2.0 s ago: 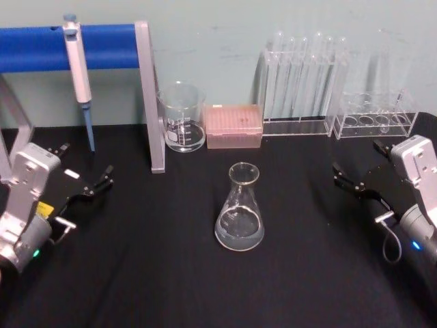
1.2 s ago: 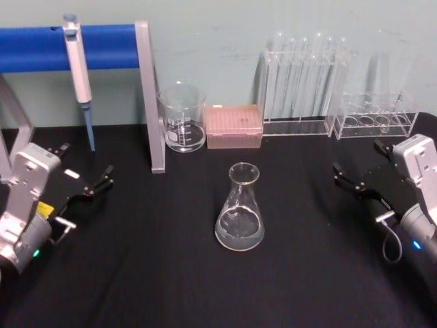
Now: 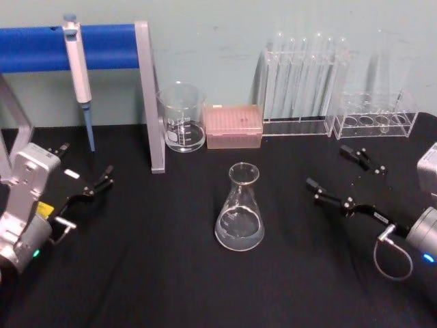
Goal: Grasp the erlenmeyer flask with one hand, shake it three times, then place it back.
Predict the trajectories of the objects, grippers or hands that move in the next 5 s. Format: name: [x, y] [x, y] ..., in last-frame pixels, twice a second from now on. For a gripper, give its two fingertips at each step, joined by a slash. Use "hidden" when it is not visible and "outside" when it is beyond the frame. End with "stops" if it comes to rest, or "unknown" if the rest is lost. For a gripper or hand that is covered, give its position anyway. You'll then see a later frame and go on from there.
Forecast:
robot's right gripper: [312, 182]/[345, 151] [289, 198]/[315, 163] [268, 208]/[290, 172] [255, 208]/[275, 173] [243, 201]/[262, 167] [235, 197]/[254, 166] [233, 199]/[252, 167] [231, 200]/[249, 168] [231, 200]/[249, 168] [231, 198]/[248, 169] [235, 191]/[244, 176]

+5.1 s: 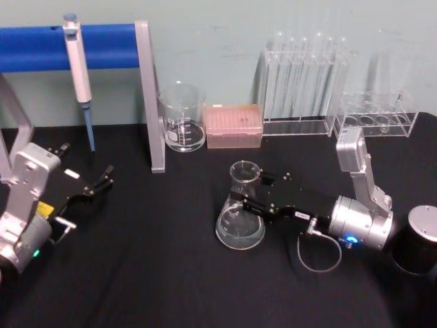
glass erlenmeyer flask: [241, 208] [244, 196] [247, 185] [271, 145] [300, 116] [303, 118] [284, 123] [265, 129] [246, 135] [282, 125] [318, 115]
robot's right gripper: [235, 191]/[244, 176] [235, 191]/[244, 176] [243, 166]/[253, 152] [271, 111]/[286, 100] [301, 92]/[320, 84] [305, 92]/[324, 85] [271, 104]/[288, 93] [227, 126]/[241, 109] [246, 112]/[261, 98] [309, 91]/[328, 81] [328, 90]/[348, 81]

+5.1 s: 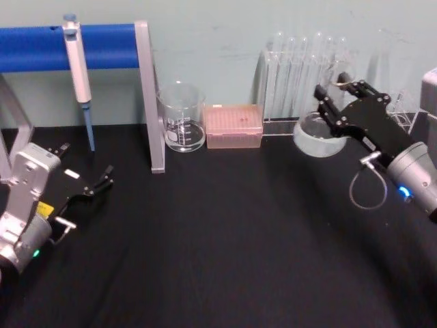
glass erlenmeyer flask: [325, 113] [279, 123] [237, 135] [285, 123] [333, 110] [325, 112] [282, 123] [258, 133] [254, 143] [252, 166] [249, 185]
robot's right gripper: [320, 91]/[340, 81] [259, 104]/[275, 90] [233, 115]/[248, 98] [270, 99]/[287, 86] [337, 85]/[356, 77] [327, 88]/[347, 79] [270, 103]/[287, 90] [256, 111]/[271, 97] [251, 122]/[265, 108] [248, 146]/[260, 131] [244, 169]/[255, 153]

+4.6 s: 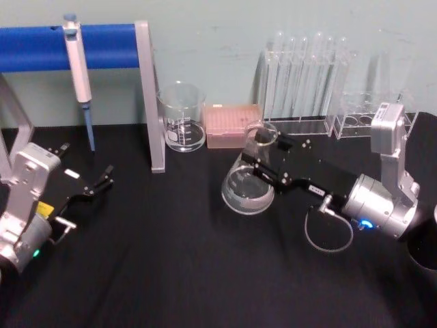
glass erlenmeyer flask: [251, 172] [248, 189] [247, 197] [246, 204] [246, 209] [246, 212] stops
robot's right gripper: [247, 154]/[259, 138] [244, 172]/[254, 156] [242, 180]/[252, 164] [241, 186]/[250, 171] [240, 191]/[249, 176] [241, 195]/[249, 179] [240, 196]/[249, 181] [240, 196]/[248, 181] [240, 196]/[249, 181] [236, 202]/[252, 175] [235, 205]/[254, 172]

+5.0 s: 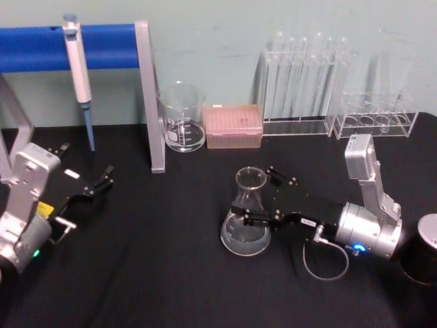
robot's right gripper: [235, 205]/[254, 172] [235, 205]/[254, 172] [238, 211]/[257, 178] [261, 221]/[279, 187] [298, 186]/[323, 156] [299, 137]/[336, 119] [300, 159]/[336, 145] [297, 163]/[332, 149] stops

